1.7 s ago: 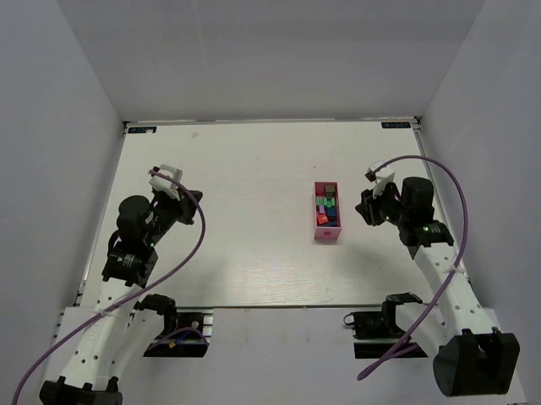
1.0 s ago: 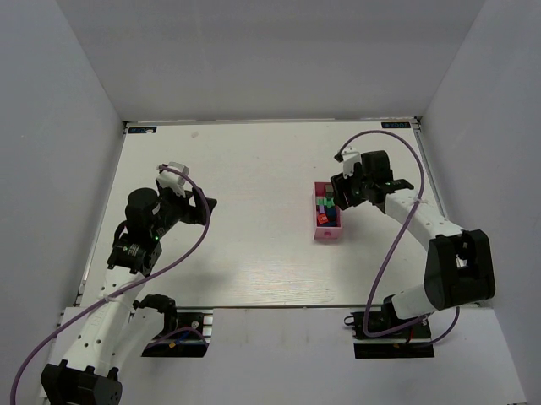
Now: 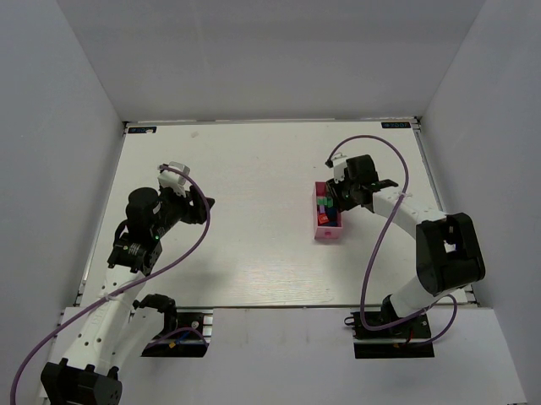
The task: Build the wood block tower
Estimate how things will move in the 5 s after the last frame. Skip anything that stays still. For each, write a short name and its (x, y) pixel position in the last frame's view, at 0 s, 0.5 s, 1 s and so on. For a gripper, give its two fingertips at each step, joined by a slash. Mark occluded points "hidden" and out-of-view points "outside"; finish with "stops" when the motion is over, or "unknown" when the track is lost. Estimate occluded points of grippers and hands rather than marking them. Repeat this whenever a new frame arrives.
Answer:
pink box: (327, 210) (329, 212) (331, 213) (333, 213) (336, 211) (339, 207) (340, 205) (343, 202) (349, 198) stops
purple cube: (321, 209) (324, 211) (326, 213) (327, 214) (330, 213) (333, 209) (335, 209) hidden hidden hidden hidden
red cube: (322, 219) (328, 220) (331, 221) (334, 222) (336, 220) (339, 217) (341, 216) hidden (357, 210) (355, 212) (354, 213)
dark teal cube: (331, 213) (334, 213) (336, 213) (337, 212) (340, 211) (343, 206) hidden hidden hidden hidden hidden
long dark blue block: (329, 224) (335, 225) (339, 226) (342, 226) (345, 224) (348, 222) (349, 221) hidden hidden hidden hidden
robot's right gripper: (335, 204)/(342, 201) (338, 203)/(340, 202) (338, 202)/(338, 202) (340, 201)/(340, 201) (342, 201)/(342, 201) (347, 193)/(347, 193) (348, 192)/(348, 192) (350, 190)/(350, 190) (352, 186)/(352, 186) (349, 188)/(349, 188) (347, 193)/(351, 187)

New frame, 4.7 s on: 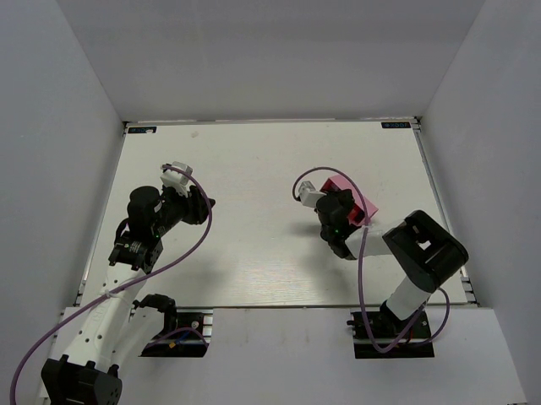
pink box: (349, 200) (350, 203) (348, 206) (346, 210) stops
robot's right gripper: (348, 190)/(349, 189) (347, 193)/(351, 188) (346, 200)/(348, 194) (341, 213)/(349, 195) (329, 218)/(341, 197) (321, 210)/(339, 189) (329, 200)/(349, 184) (335, 211)/(353, 195) (337, 213)/(355, 198) stops

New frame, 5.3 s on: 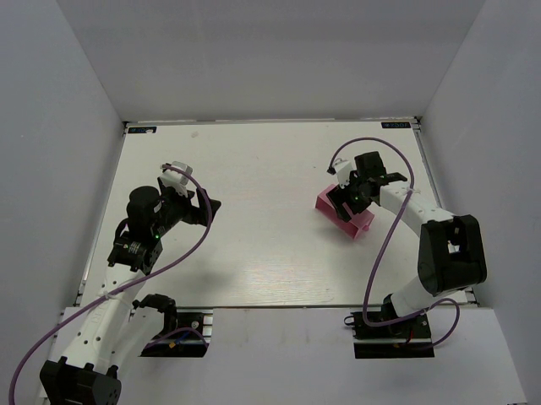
pink box: (345, 212) (345, 212) (344, 212) (342, 212) (342, 212) (341, 212) (339, 211) (336, 208) (334, 204) (336, 198) (340, 192)
robot's right gripper: (339, 217)/(356, 203) (340, 216)/(355, 203) (339, 217)/(355, 203) (337, 217)/(352, 204) (337, 217)/(352, 203) (335, 217)/(350, 203) (333, 216)/(349, 201) (330, 210)/(345, 194) (331, 202)/(345, 185) (334, 205)/(347, 187) (334, 199)/(347, 181)

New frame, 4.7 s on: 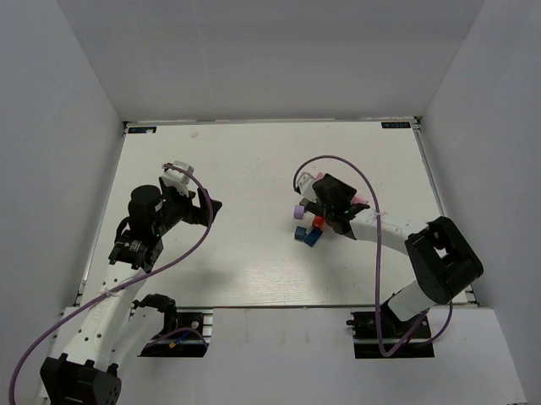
pink box: (338, 195) (341, 190) (337, 196) (338, 195) (340, 193) (340, 197) (340, 199) (344, 190) (350, 177) (362, 172) (375, 185)
robot's right gripper: (334, 205)/(346, 187) (334, 201)/(346, 183) (334, 206)/(343, 187) (335, 201)/(345, 184) (336, 201)/(345, 183) (337, 206)/(345, 188) (340, 200)/(347, 183) (337, 205)/(344, 188) (342, 193)/(356, 177) (362, 178)/(384, 168) (373, 188)/(389, 187)

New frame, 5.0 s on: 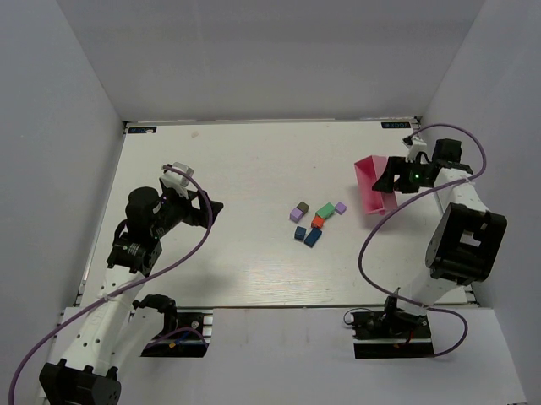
pink box: (375, 185) (369, 195) (367, 196) (367, 197) (369, 201) (377, 202) stops
robot's left gripper: (198, 193)/(222, 203) (199, 194)/(222, 204) (199, 194)/(222, 204) (199, 194)/(222, 204) (199, 194)/(222, 204) (199, 194)/(222, 204) (200, 194)/(223, 203) (225, 193)/(231, 196) (268, 200)/(282, 209) (282, 207)/(295, 216) (290, 202)/(307, 214)
robot's right gripper: (373, 188)/(389, 187) (371, 196)/(382, 199) (370, 196)/(380, 200) (370, 197)/(380, 201) (370, 198)/(382, 202) (374, 197)/(388, 200) (391, 184)/(412, 182) (382, 187)/(382, 186) (343, 190)/(352, 182) (349, 184)/(349, 184) (349, 182)/(349, 182)

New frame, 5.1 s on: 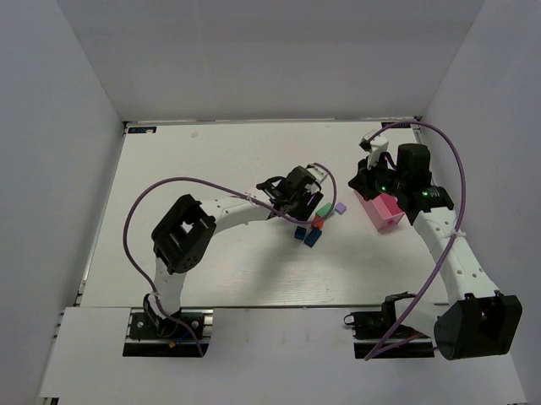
robot's left gripper: (289, 202)/(306, 214) (288, 207)/(301, 216) (287, 209)/(293, 215) (271, 199)/(276, 207) (268, 204)/(270, 212) (269, 209)/(270, 217) (269, 205)/(270, 215) (265, 196)/(268, 219) (241, 177)/(250, 187) (219, 194)/(237, 206) (223, 196)/(241, 209)
robot's right gripper: (349, 182)/(349, 182) (349, 182)/(349, 182) (349, 183)/(349, 183) (349, 184)/(349, 184) (348, 184)/(348, 184) (347, 184)/(347, 184) (346, 185)/(346, 185) (345, 185)/(346, 185) (320, 205)/(326, 197) (304, 214)/(314, 201) (298, 208)/(308, 195)

